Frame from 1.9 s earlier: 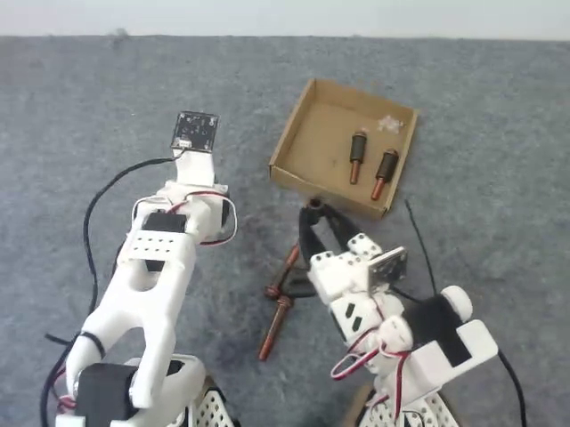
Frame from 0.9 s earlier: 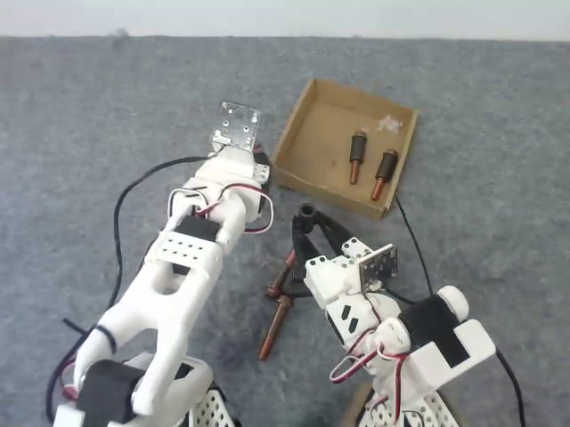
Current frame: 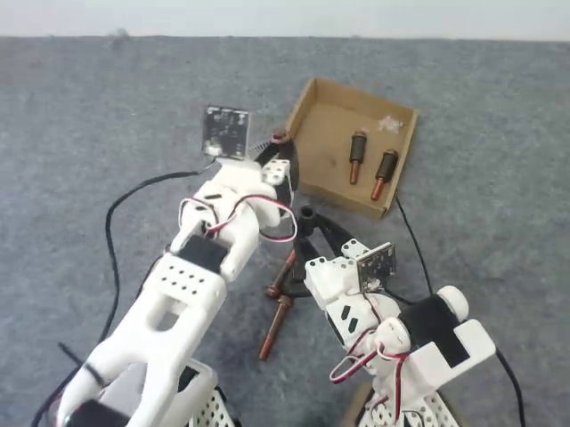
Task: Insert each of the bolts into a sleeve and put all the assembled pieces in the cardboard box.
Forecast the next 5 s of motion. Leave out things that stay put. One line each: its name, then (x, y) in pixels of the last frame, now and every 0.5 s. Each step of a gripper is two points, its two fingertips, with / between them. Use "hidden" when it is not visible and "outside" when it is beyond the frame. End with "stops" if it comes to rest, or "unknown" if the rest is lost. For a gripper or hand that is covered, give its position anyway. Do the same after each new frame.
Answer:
copper bolt: (280, 153) (285, 159) (294, 169) (304, 179) (306, 184) (306, 186) (307, 189) (307, 192) (307, 204) (307, 218) (306, 228)
left gripper: (273, 142)/(287, 144) (278, 149)/(292, 151) (288, 159)/(302, 161) (297, 168)/(312, 172) (299, 174)/(313, 178) (299, 176)/(313, 180) (300, 179)/(314, 183) (301, 183)/(315, 186) (300, 194)/(315, 198) (300, 207)/(315, 211) (297, 217)/(315, 222)

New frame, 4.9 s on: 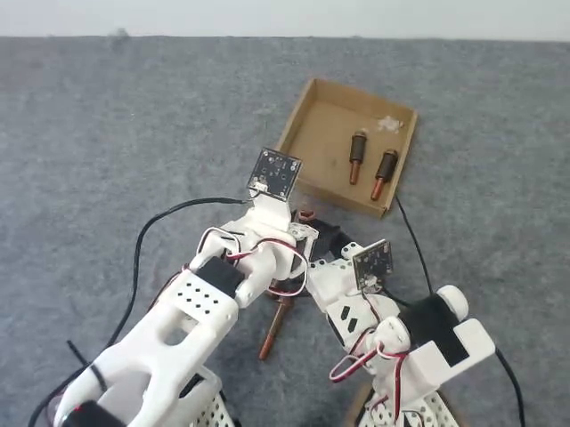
copper bolt: (306, 229) (307, 228) (308, 227) (309, 227) (311, 227) (311, 229) (311, 232) (313, 238) (328, 259) (341, 253) (372, 206)
black sleeve: hidden hidden (308, 225) (309, 226) (311, 226) (311, 228) (312, 230) (314, 234) (327, 254) (340, 247) (369, 213)
left gripper: (299, 218)/(314, 222) (287, 212)/(318, 218) (267, 208)/(309, 215) (216, 214)/(253, 214) (164, 220)/(197, 213) (158, 221)/(188, 216) (162, 221)/(191, 219) (164, 223)/(191, 223) (164, 231)/(191, 231) stops
right gripper: (299, 228)/(318, 225) (300, 227)/(318, 224) (300, 227)/(319, 223) (301, 227)/(320, 223) (303, 228)/(321, 222) (303, 230)/(322, 225) (304, 232)/(322, 227) (306, 238)/(324, 232) (319, 260)/(337, 255) (332, 253)/(351, 248) (363, 200)/(381, 197)

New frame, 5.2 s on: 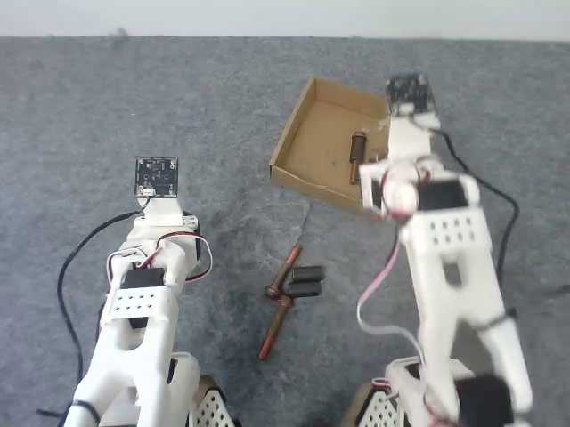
copper bolt: (376, 175) (370, 158) (370, 157) (362, 161) (353, 160) hidden (354, 159) stops
black sleeve: (305, 289) (305, 289) (305, 289) (305, 289) (305, 289) (305, 289) (305, 289) (304, 289) (301, 291) hidden (290, 297)
assembled bolt and sleeve: (357, 157) (357, 157) (357, 157) (341, 157) stops
right gripper: (367, 170)/(386, 167) (362, 149)/(379, 148) (361, 147)/(379, 146) (361, 156)/(387, 154) (361, 192)/(387, 189) (345, 247)/(368, 237) (303, 281)/(315, 258) (301, 283)/(311, 260) (300, 284)/(308, 263) (297, 281)/(303, 265) (302, 269)/(309, 255)

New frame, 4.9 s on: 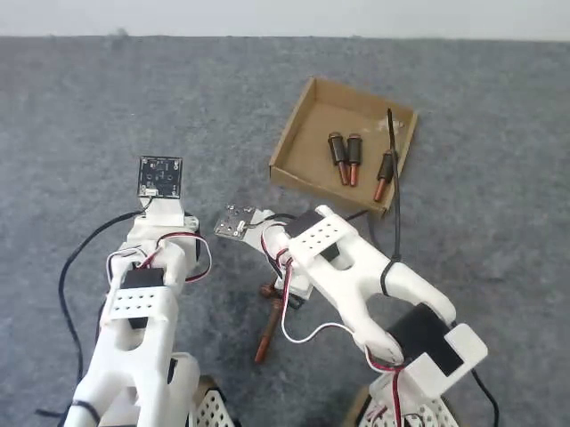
copper bolt: (279, 271) (279, 271) (279, 271) (279, 271) hidden hidden (279, 271) (279, 271) (279, 273) (279, 275) (270, 262)
left gripper: (164, 231)/(191, 231) (164, 231)/(191, 231) (174, 244)/(202, 245) (208, 266)/(235, 271) (257, 285)/(281, 301) (266, 286)/(288, 302) (256, 278)/(281, 288) (258, 278)/(281, 289) (261, 278)/(278, 288) (263, 278)/(275, 286) (254, 263)/(265, 268)
right gripper: (295, 273)/(301, 257) (329, 255)/(342, 245) (358, 243)/(374, 236) (368, 239)/(385, 234) stops

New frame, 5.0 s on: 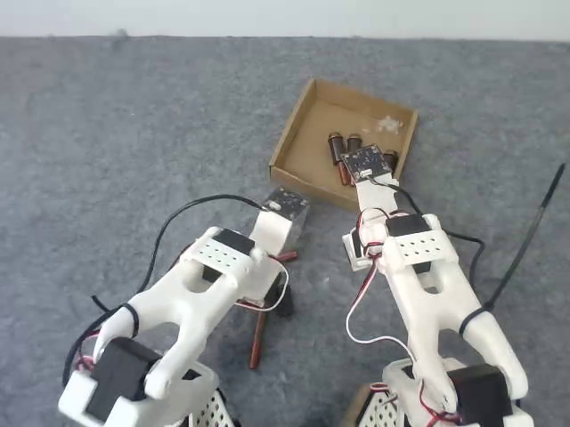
copper bolt: (270, 262) (269, 250) (270, 248) (270, 248) (271, 244) (274, 237) (276, 231) (276, 231) (273, 232) (256, 226) (237, 217)
left gripper: (254, 263)/(265, 268) (249, 245)/(260, 247) (253, 243)/(264, 246) (249, 242)/(266, 244) (250, 236)/(270, 236) (253, 228)/(276, 224) (256, 222)/(281, 214) (258, 224)/(279, 215) (260, 223)/(273, 219) (247, 216)/(258, 213) (230, 207)/(241, 205)

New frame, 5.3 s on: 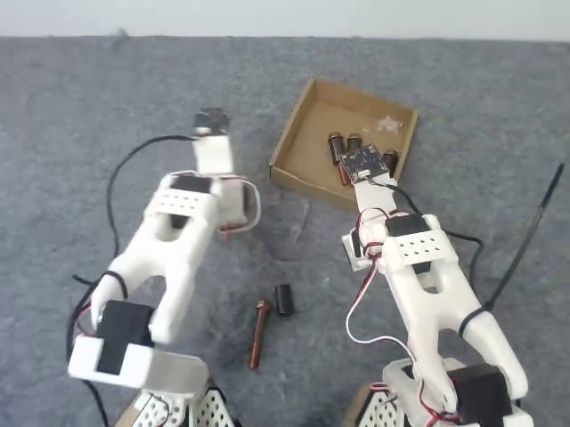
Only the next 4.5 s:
copper bolt: (225, 213) (194, 199) (186, 200) (186, 200) (187, 201) (187, 201) (192, 199) (197, 197) (208, 186) (234, 168)
black sleeve: hidden hidden (326, 219) (322, 204) (319, 189) (315, 173) (304, 193) (292, 213) (286, 222) (282, 223)
left gripper: (220, 201)/(231, 200) (186, 189)/(198, 187) (177, 190)/(189, 188) (178, 191)/(189, 188) (178, 191)/(189, 188) (178, 191)/(190, 189) (184, 188)/(196, 186) (190, 185)/(202, 183) (201, 174)/(213, 173) (227, 161)/(239, 160)
right gripper: (368, 239)/(385, 234) (338, 242)/(355, 236) (318, 223)/(337, 218) (314, 208)/(333, 202) (310, 192)/(329, 186) (306, 176)/(325, 170) (295, 196)/(314, 189) (283, 216)/(302, 208) (277, 226)/(295, 218) (273, 227)/(292, 219)

